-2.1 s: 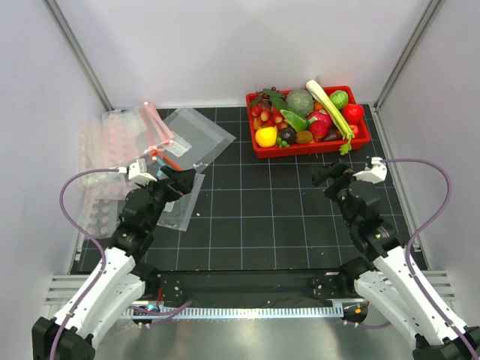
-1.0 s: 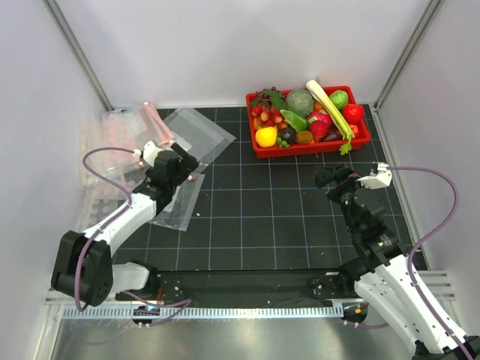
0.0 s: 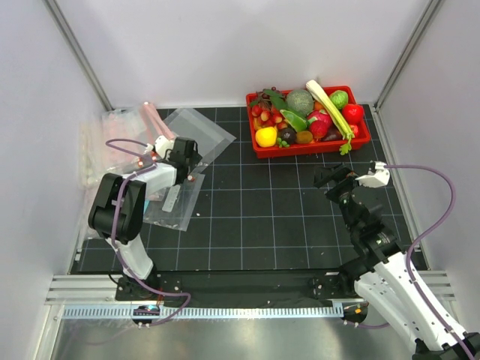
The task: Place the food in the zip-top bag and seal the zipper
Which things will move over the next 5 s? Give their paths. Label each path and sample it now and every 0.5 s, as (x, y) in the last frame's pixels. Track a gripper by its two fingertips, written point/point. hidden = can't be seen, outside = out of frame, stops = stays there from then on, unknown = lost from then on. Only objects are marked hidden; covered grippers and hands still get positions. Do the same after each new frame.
clear zip-top bag with orange zipper: (192, 142) (192, 142) (193, 140) (196, 142) (196, 142) (196, 142) (196, 142) (197, 142) (200, 142) (231, 170) (239, 182)
robot's left gripper: (181, 173)/(194, 158) (180, 171)/(189, 161) (186, 166)/(186, 165) (196, 174)/(196, 173) (185, 178)/(205, 162) (184, 167)/(203, 153) (186, 170)/(205, 158) (191, 168)/(199, 162) (194, 166)/(194, 166) (212, 190)/(213, 190) (224, 204)/(224, 203)
robot's right gripper: (316, 167)/(336, 179) (315, 167)/(335, 180) (315, 168)/(335, 180) (314, 167)/(334, 180) (300, 169)/(320, 178) (301, 167)/(321, 175) (302, 166)/(322, 175) (303, 166)/(323, 175) (303, 167)/(323, 175) (282, 178)/(300, 182) (260, 189)/(276, 189)

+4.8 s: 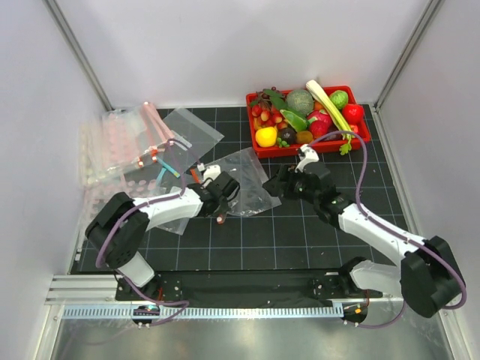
robot's left gripper: (220, 208)/(220, 208) (226, 197)/(226, 197) (225, 197)/(226, 197) (223, 195)/(223, 195) (225, 196)/(226, 196) (191, 193)/(215, 186) (190, 195)/(210, 185) (194, 194)/(209, 186) (205, 194)/(209, 192) (207, 189)/(208, 189) (212, 193)/(216, 191)
robot's right gripper: (264, 185)/(281, 186) (255, 193)/(270, 193) (239, 198)/(252, 193) (230, 212)/(241, 199) (235, 203)/(236, 202) (240, 199)/(241, 199) (244, 197)/(244, 197) (245, 196)/(245, 196) (245, 199)/(245, 198) (243, 204)/(243, 203) (243, 204)/(243, 204)

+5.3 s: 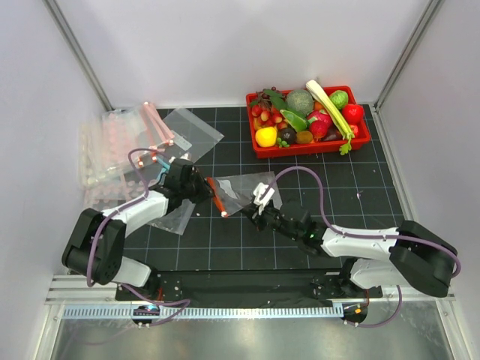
clear zip-top bag with orange zipper: (243, 193) (233, 190) (223, 194) (222, 202) (233, 208) (245, 215) (243, 208) (228, 202) (219, 202) (219, 202) (212, 202)
robot's left gripper: (215, 194)/(216, 194) (207, 183)/(208, 183) (201, 182)/(202, 182) (201, 182)/(201, 182) (220, 189)/(220, 190) (234, 196)/(235, 196) (238, 195)/(238, 195) (217, 167)/(218, 167) (226, 186)/(226, 186) (216, 182)/(217, 182) (223, 183)/(223, 183)
robot's right gripper: (240, 208)/(241, 207) (232, 204)/(240, 196) (238, 197)/(258, 185) (246, 201)/(262, 191) (236, 206)/(249, 198) (236, 200)/(246, 195) (241, 196)/(246, 194) (219, 182)/(219, 182) (239, 180)/(240, 180) (253, 182)/(253, 182) (237, 188)/(250, 186)

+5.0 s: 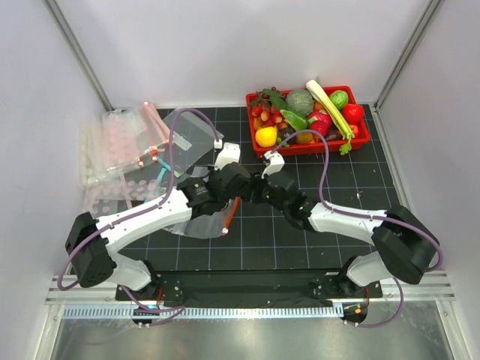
clear zip-top bag with orange zipper: (212, 202) (213, 202) (221, 201) (239, 200) (232, 195) (223, 189) (220, 190) (218, 190) (214, 190) (211, 189) (209, 190)
robot's left gripper: (223, 183)/(223, 183) (221, 182)/(222, 182) (224, 185)/(225, 185) (224, 189)/(232, 191) (230, 189)/(231, 189) (205, 180)/(206, 180) (194, 177)/(195, 177) (205, 181)/(206, 181) (213, 185)/(213, 185) stops
robot's right gripper: (237, 188)/(250, 186) (231, 194)/(239, 193) (239, 193)/(239, 192) (239, 192)/(240, 192) (244, 191)/(244, 191) (263, 181)/(267, 182) (255, 180)/(261, 182) (245, 183)/(261, 185) (246, 178)/(264, 179) (271, 149)/(294, 156) (276, 139)/(297, 151)

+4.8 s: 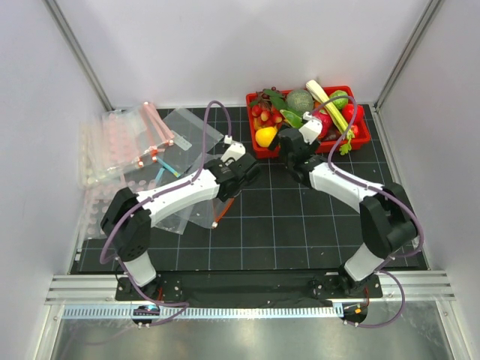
dark purple mangosteen with green cap: hidden hidden hidden hidden hidden (267, 178) (253, 187) (246, 192) (235, 194) (217, 196) hidden
robot's left gripper: (211, 182)/(212, 182) (211, 183)/(212, 183) (212, 184)/(212, 184) (212, 184)/(212, 184) (211, 184)/(212, 184) (214, 185)/(215, 185) (217, 187)/(218, 187) (225, 189)/(225, 189) (225, 188)/(226, 188) (224, 190)/(225, 190) (212, 185)/(212, 185)
robot's right gripper: (276, 142)/(298, 152) (276, 133)/(296, 146) (284, 131)/(299, 143) (284, 128)/(298, 139) (281, 127)/(295, 137) (257, 174)/(272, 177) (240, 186)/(252, 186) (236, 188)/(249, 187) (236, 191)/(250, 191) (232, 192)/(250, 192) (238, 188)/(253, 188)

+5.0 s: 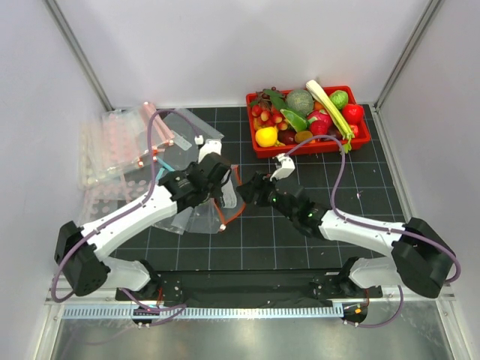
clear zip-top bag with orange zipper: (209, 198) (207, 189) (208, 185) (204, 188) (204, 194) stops
brown kiwi: (304, 137) (304, 137) (304, 137) (304, 137) (304, 137) (304, 137) hidden hidden hidden hidden (255, 169)
robot's left gripper: (213, 185)/(214, 185) (201, 180)/(202, 180) (189, 168)/(190, 168) (183, 168)/(185, 168) (194, 174)/(195, 174) (199, 178)/(200, 178) (201, 177)/(202, 178) (203, 179)/(204, 179) stops
robot's right gripper: (238, 188)/(254, 188) (240, 193)/(241, 193) (254, 175)/(255, 175) (233, 187)/(235, 186) (238, 184)/(254, 182) (269, 162)/(290, 166) (281, 135)/(305, 144) (296, 128)/(320, 136) (296, 133)/(311, 137) (291, 132)/(306, 138) (242, 173)/(256, 171)

